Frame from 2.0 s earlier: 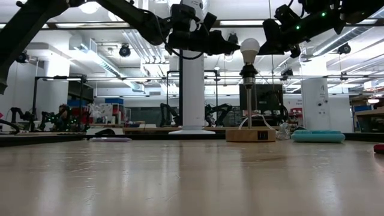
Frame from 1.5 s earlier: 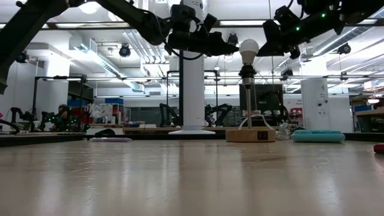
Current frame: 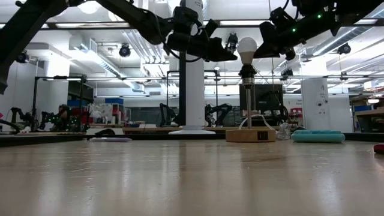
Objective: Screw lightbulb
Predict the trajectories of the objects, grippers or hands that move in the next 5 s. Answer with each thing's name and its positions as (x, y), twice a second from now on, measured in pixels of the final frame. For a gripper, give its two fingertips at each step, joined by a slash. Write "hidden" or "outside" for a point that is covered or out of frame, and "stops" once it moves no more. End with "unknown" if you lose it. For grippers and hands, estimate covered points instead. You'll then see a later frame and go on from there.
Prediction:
robot's left gripper: (236, 58)/(236, 58) (233, 46)/(233, 46) (237, 44)/(237, 44) (237, 45)/(237, 45) (236, 46)/(236, 46) (237, 48)/(237, 48) (236, 49)/(236, 49) (236, 49)/(236, 49) (231, 47)/(231, 47) (234, 45)/(234, 45) (236, 45)/(236, 45)
robot's right gripper: (254, 55)/(254, 55) (255, 56)/(255, 56) (259, 43)/(259, 43) (255, 49)/(255, 49) (255, 48)/(255, 49) (255, 50)/(256, 50) (255, 50)/(255, 50) (257, 52)/(257, 52) (259, 49)/(259, 49) (256, 46)/(256, 46) (256, 46)/(256, 46)

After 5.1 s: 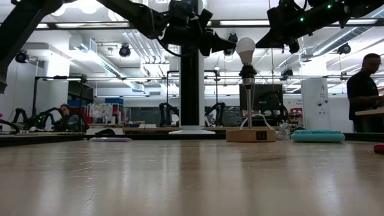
white lightbulb: (246, 51) (245, 50) (245, 50) (244, 53) (244, 53) (243, 53) (242, 53) (242, 54) (240, 54) stops
robot's left gripper: (236, 45)/(236, 45) (237, 43)/(237, 43) (236, 45)/(236, 45) (237, 47)/(237, 47) (236, 48)/(236, 48) (235, 49)/(235, 49) (235, 50)/(235, 50) (233, 55)/(233, 55) (227, 50)/(227, 50) (229, 50)/(229, 50) (230, 49)/(230, 49)

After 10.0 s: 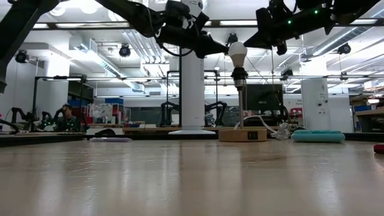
robot's left gripper: (230, 48)/(230, 48) (229, 48)/(229, 48) (228, 48)/(228, 48) (224, 46)/(224, 46) (224, 49)/(224, 49) (226, 52)/(226, 52) (226, 52)/(226, 52) (224, 50)/(224, 50) (226, 52)/(226, 52) (226, 56)/(226, 56) (217, 61)/(217, 61)

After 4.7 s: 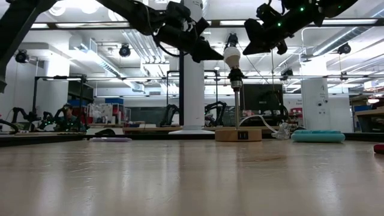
robot's right gripper: (246, 52)/(246, 53) (242, 48)/(242, 48) (242, 44)/(242, 44) (247, 49)/(247, 49) (243, 48)/(244, 48) (246, 48)/(246, 48) (242, 51)/(242, 51) (243, 50)/(243, 50) (243, 52)/(243, 52) (245, 52)/(245, 52) (242, 49)/(242, 49)

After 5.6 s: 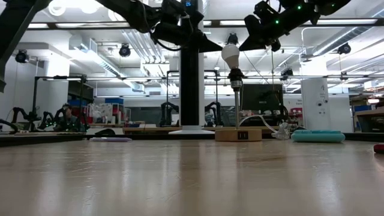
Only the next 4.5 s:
robot's left gripper: (222, 49)/(222, 49) (219, 51)/(219, 51) (223, 50)/(223, 50) (218, 52)/(218, 52) (222, 51)/(222, 51) (216, 52)/(216, 52) (224, 58)/(224, 58) (227, 53)/(227, 53) stops

